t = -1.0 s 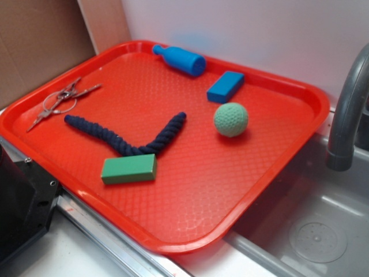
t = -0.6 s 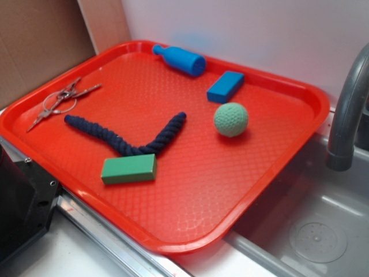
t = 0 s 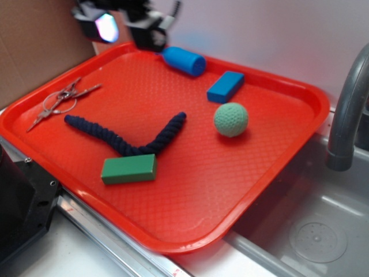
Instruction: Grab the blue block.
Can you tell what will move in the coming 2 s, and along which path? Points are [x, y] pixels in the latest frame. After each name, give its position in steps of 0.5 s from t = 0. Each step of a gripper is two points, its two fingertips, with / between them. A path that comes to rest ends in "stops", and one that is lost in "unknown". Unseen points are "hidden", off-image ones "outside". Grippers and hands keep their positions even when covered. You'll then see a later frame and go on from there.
blue block: [225, 87] [225, 87] [229, 89] [201, 81] [173, 73]
robot's right gripper: [117, 47]/[156, 52] [186, 75]/[224, 80] [217, 89]/[255, 94] [220, 90]/[251, 96] [196, 88]/[221, 95]

